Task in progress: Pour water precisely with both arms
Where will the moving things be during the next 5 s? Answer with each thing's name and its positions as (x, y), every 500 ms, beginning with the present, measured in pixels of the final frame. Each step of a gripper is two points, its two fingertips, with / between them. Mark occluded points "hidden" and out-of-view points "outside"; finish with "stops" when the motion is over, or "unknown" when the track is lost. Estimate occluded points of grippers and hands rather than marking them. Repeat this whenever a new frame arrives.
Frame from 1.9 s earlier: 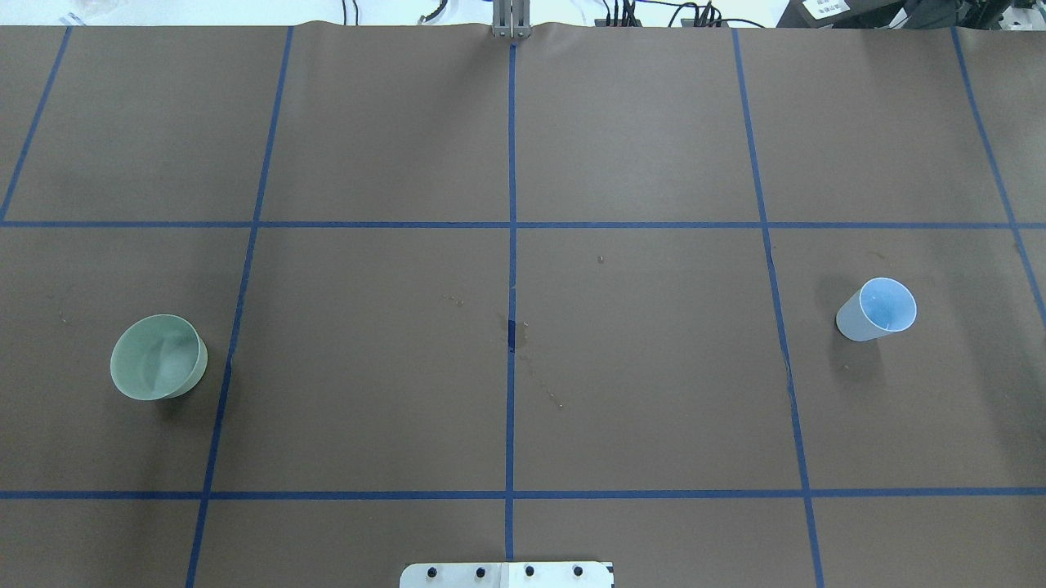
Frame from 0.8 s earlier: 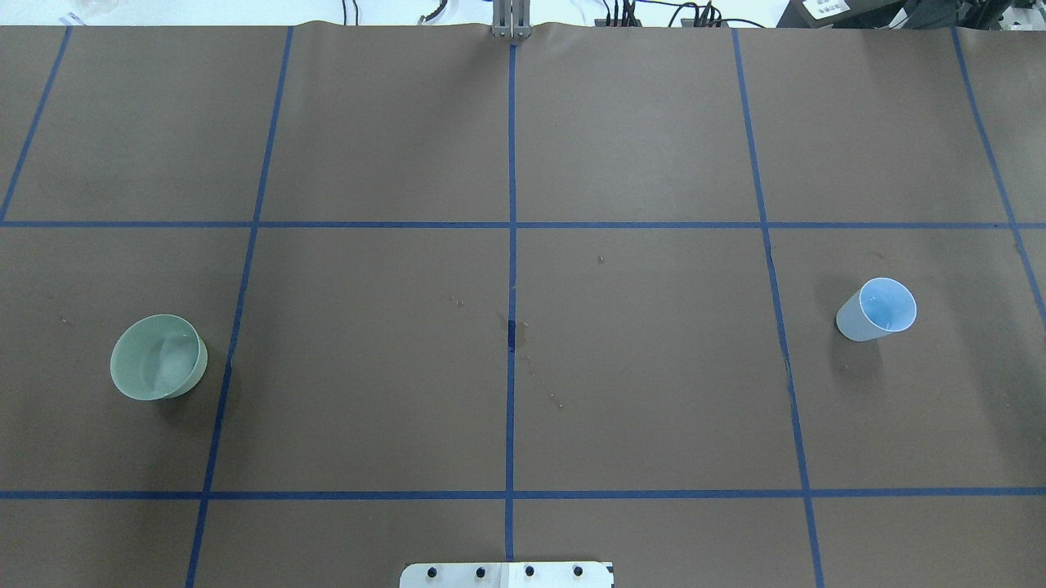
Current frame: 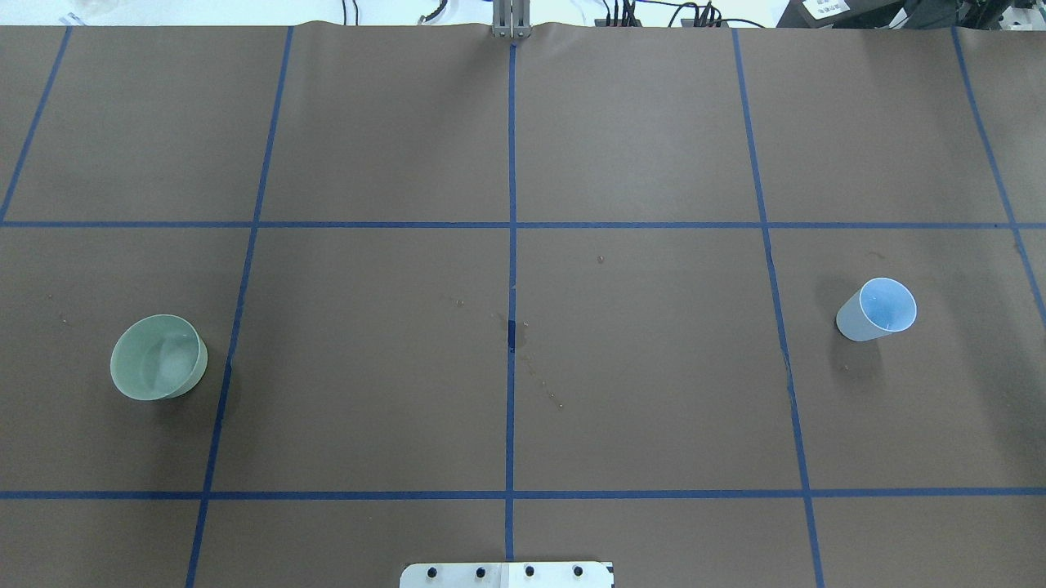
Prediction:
pale green bowl: (159, 358) (159, 358) (159, 358) (159, 358) (159, 358) (159, 358) (172, 376) (214, 349) (313, 306) (433, 263) (484, 268)
robot's left gripper: outside outside outside/(16, 233) (52, 280)/(114, 287) (93, 330)/(152, 342) (99, 350)/(141, 359) (134, 365)/(139, 366) (173, 351)/(174, 351) (266, 284)/(267, 284) (393, 252)/(395, 252) (485, 280)/(487, 280)

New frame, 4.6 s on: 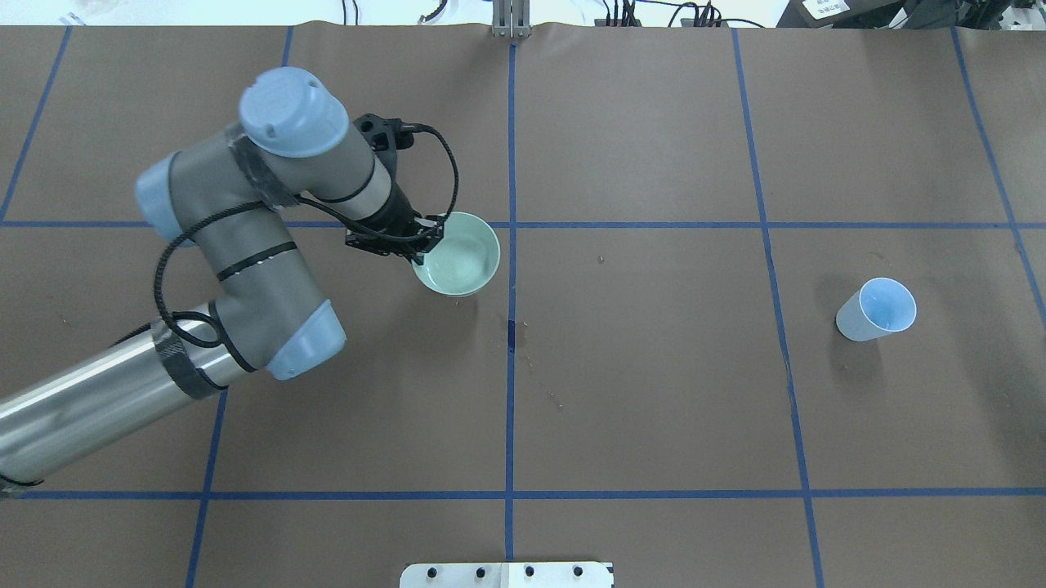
pale green bowl: (456, 255) (491, 271) (525, 287) stops
robot's left gripper: (417, 257)/(419, 257) (490, 284)/(492, 284) (471, 284)/(498, 284) (376, 216)/(435, 214) (149, 166)/(208, 171) outside outside stops
robot's right gripper: outside outside outside outside outside (1001, 216)/outside (868, 263)/(941, 285) (828, 299)/(901, 327) (833, 298)/(902, 330) (823, 310)/(887, 345) (834, 317)/(896, 354)

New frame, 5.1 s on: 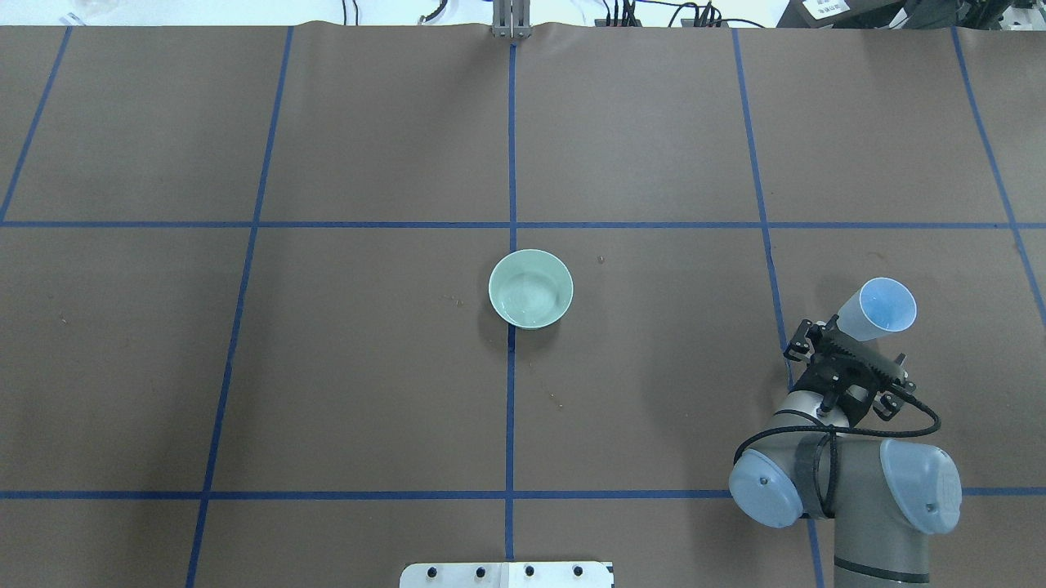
light blue cup: (876, 309) (877, 307) (878, 305) (880, 304) (887, 299) (895, 286) (899, 267) (873, 250) (815, 235) (764, 231) (724, 235)
robot's right gripper: (837, 318)/(898, 355) (850, 306)/(910, 343) (842, 281)/(897, 319) (854, 279)/(908, 318) (868, 280)/(916, 315) (882, 268)/(924, 298) (888, 251)/(934, 281) (861, 236)/(911, 260) (795, 227)/(847, 239) (730, 223)/(782, 223) (679, 240)/(729, 234)

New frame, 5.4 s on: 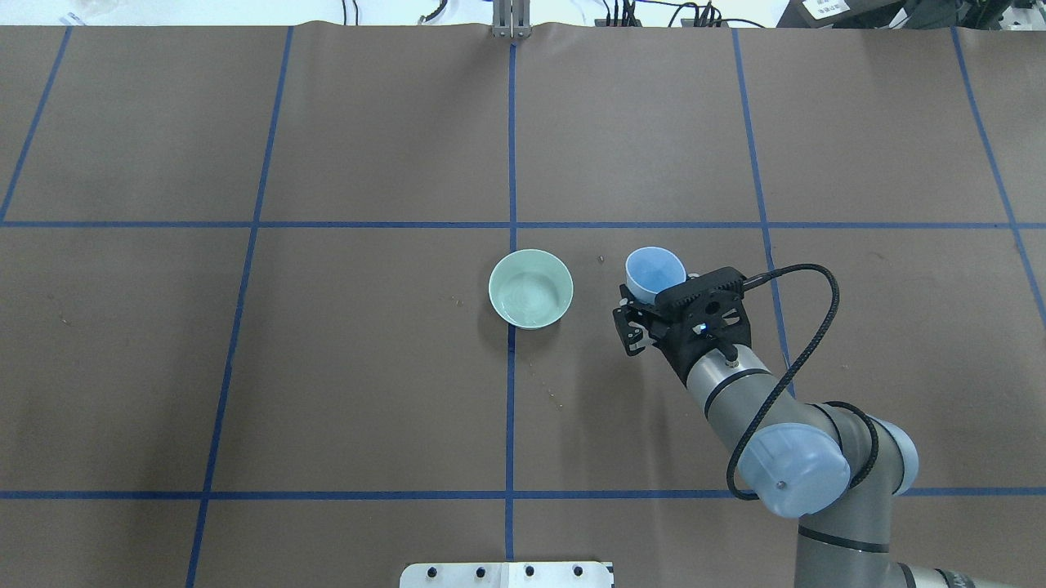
light blue cup: (654, 278) (604, 306) (594, 306) (582, 292) (572, 284) (569, 282) (565, 281) (562, 281) (559, 281) (556, 281) hidden
robot's right gripper: (631, 278)/(679, 263) (580, 318)/(623, 290) (574, 323)/(614, 293) (562, 308)/(601, 277) (547, 293)/(586, 262) (550, 295)/(587, 263) (551, 305)/(587, 273) (556, 308)/(592, 275) (544, 305)/(579, 271) (547, 307)/(581, 271) (551, 311)/(583, 274)

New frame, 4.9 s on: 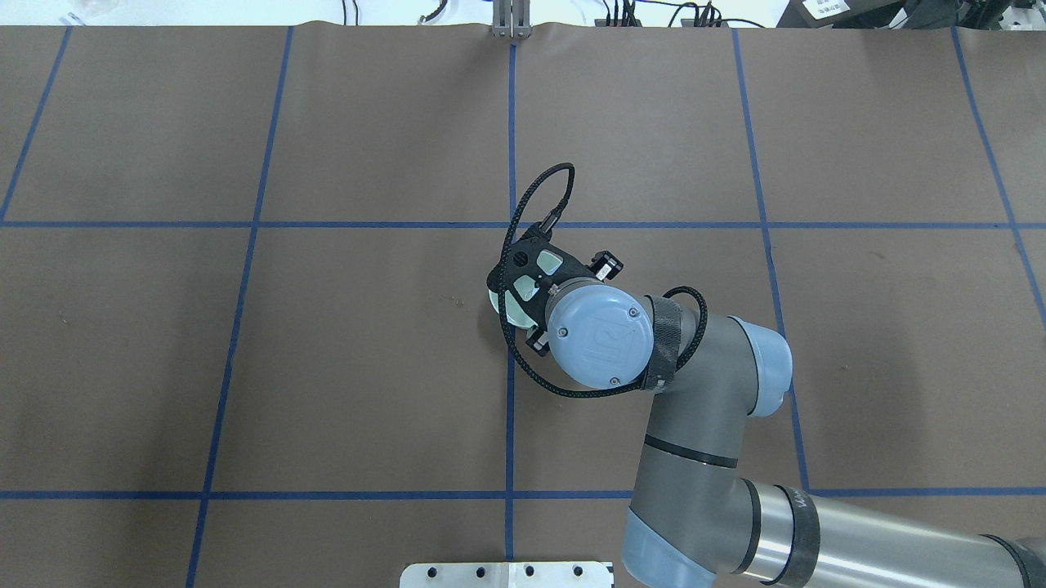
light blue cup: hidden hidden hidden (540, 267) (580, 236) (619, 205) (676, 186) (771, 189) (866, 193) (924, 206) (942, 222)
robot's right gripper: (549, 310)/(582, 273) (553, 311)/(584, 274) (546, 308)/(578, 271) (520, 293)/(557, 259) (509, 269)/(554, 245) (545, 216)/(596, 205) (646, 178)/(697, 179) (763, 161)/(813, 172) (860, 174)/(912, 187) (899, 189)/(948, 206) (929, 206)/(978, 223)

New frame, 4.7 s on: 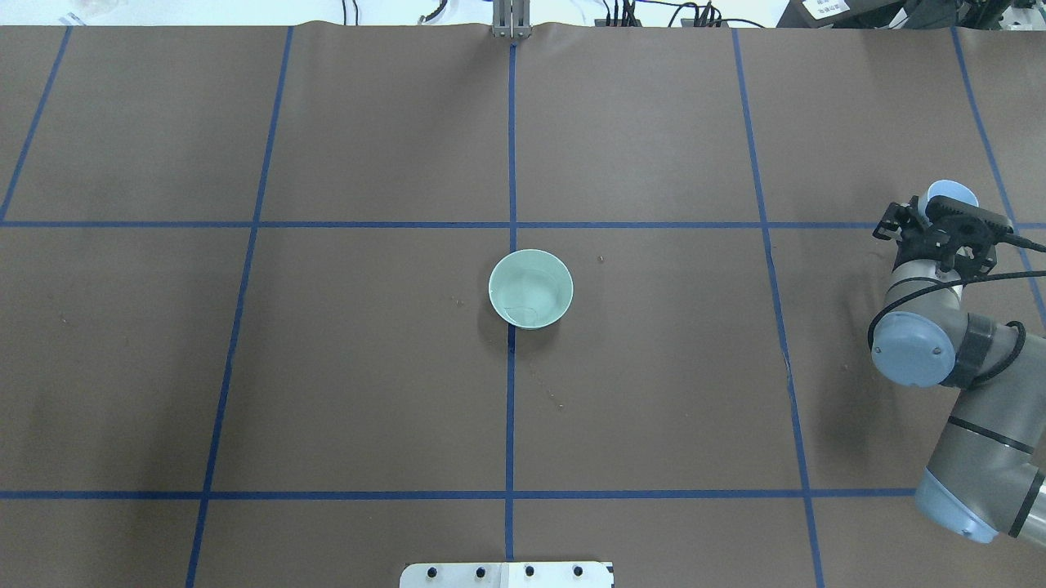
light blue cup: (940, 214) (944, 228) (946, 238) stops
robot's right gripper: (916, 196)/(965, 214) (933, 211)/(981, 229) (923, 222)/(971, 238) (913, 221)/(977, 242) (927, 224)/(992, 245) (928, 212)/(995, 234) (952, 197)/(1022, 219) (965, 167)/(1044, 185) (979, 146)/outside outside outside

